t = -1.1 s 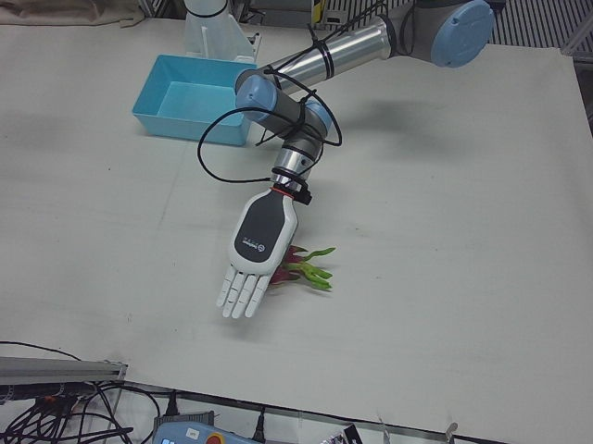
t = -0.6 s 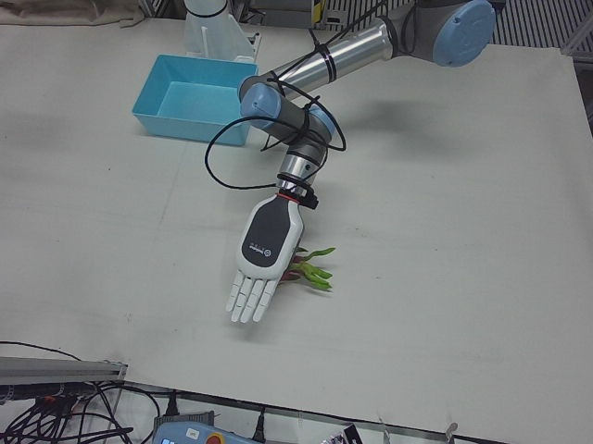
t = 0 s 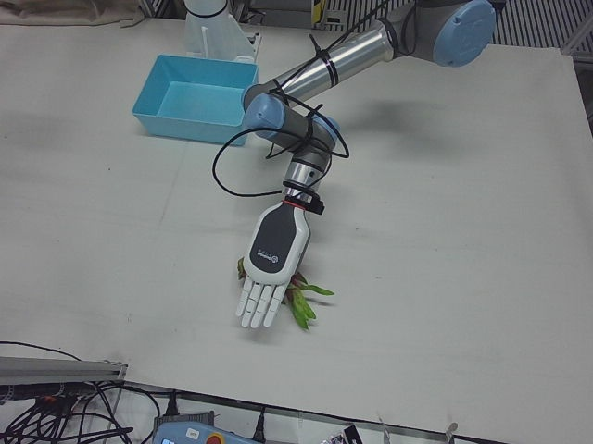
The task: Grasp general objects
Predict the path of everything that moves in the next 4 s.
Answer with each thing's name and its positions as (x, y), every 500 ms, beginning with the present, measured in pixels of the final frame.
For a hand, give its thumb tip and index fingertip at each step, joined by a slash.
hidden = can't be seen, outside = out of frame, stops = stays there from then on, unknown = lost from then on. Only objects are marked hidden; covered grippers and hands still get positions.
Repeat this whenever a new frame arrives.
red dragon fruit with green leaves: (275, 282) (262, 272) (249, 262) (228, 240) (175, 175) (131, 114) (133, 78) (157, 78) (176, 81)
white five-fingered robot hand: (270, 291)/(267, 325) (257, 283)/(250, 316) (244, 275)/(232, 307) (221, 254)/(203, 286) (160, 186)/(124, 211) (110, 122)/(59, 141) (112, 87)/(63, 98) (141, 89)/(103, 100) (167, 95)/(131, 106)

